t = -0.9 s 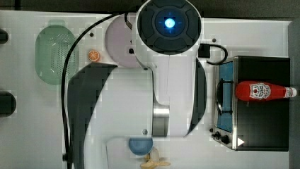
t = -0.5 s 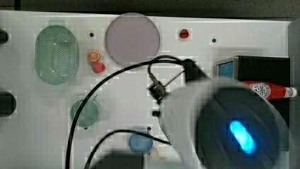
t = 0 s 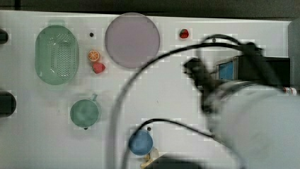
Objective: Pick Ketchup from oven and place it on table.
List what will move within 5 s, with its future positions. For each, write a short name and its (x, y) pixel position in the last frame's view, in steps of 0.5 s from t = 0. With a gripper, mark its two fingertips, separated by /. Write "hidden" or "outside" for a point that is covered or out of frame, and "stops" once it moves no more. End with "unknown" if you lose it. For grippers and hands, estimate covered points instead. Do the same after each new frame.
red ketchup bottle: (264, 91) (264, 91) (264, 91) (264, 91) (264, 92) (264, 92) (253, 87) (223, 72) (184, 61) (145, 57) hidden
gripper: (216, 105)/(195, 72) (272, 111)/(266, 81) (283, 109)/(281, 81) (266, 103)/(265, 79) (261, 105)/(261, 82) (263, 100)/(263, 82) (267, 98)/(265, 79) (240, 88)/(232, 66) (159, 78)/(144, 63) (149, 91)/(136, 79) (166, 103)/(157, 93)

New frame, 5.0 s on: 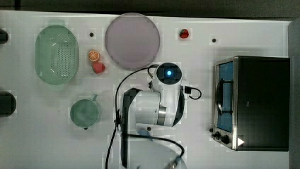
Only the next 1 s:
gripper: (166, 104)/(157, 94) (163, 108)/(150, 94) (164, 89)/(150, 73)

